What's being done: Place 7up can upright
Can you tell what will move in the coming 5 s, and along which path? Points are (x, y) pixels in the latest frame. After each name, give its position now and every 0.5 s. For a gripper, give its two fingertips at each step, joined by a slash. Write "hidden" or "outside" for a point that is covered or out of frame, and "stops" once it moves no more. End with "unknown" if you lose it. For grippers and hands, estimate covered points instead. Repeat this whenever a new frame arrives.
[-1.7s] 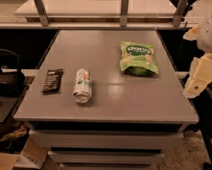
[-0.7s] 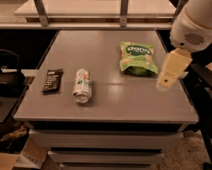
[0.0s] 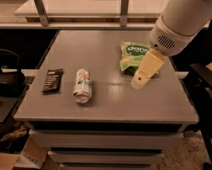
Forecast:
robot gripper: (135, 86)/(155, 40) (126, 84)/(149, 42) (109, 81)/(143, 47) (92, 78)/(138, 52) (83, 74)/(134, 55) (77, 75)/(130, 58) (65, 77)/(119, 64) (58, 78)/(111, 68) (55, 80)/(107, 72) (56, 81)/(104, 76) (62, 82)/(99, 79)

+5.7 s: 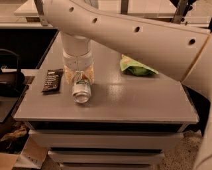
silver 7up can: (81, 86) (81, 79) (80, 71) (78, 65) (77, 62) (80, 58) (82, 54) (83, 53) (84, 52) (81, 59) (78, 66)
robot gripper: (70, 83)/(92, 83) (69, 77)/(92, 76) (67, 69)/(90, 66) (65, 63)/(87, 59) (63, 60)/(84, 55) (66, 56)/(85, 52) (70, 51)/(85, 47) (71, 51)/(84, 45) (73, 52)/(83, 44) (70, 59)/(80, 49) (67, 66)/(77, 55)

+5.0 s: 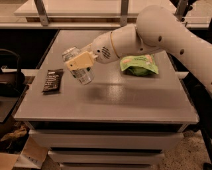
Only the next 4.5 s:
silver 7up can: (78, 66) (74, 67) (71, 67) (72, 69) (75, 71) (76, 73) (76, 74) (77, 74) stops
robot gripper: (67, 66)/(77, 55) (64, 68)/(73, 55) (61, 70)/(69, 55) (63, 72)/(71, 56) (66, 74)/(74, 57) (67, 76)/(75, 59) (68, 77)/(76, 60) (70, 77)/(77, 58) (73, 78)/(80, 51) (77, 79)/(84, 44)

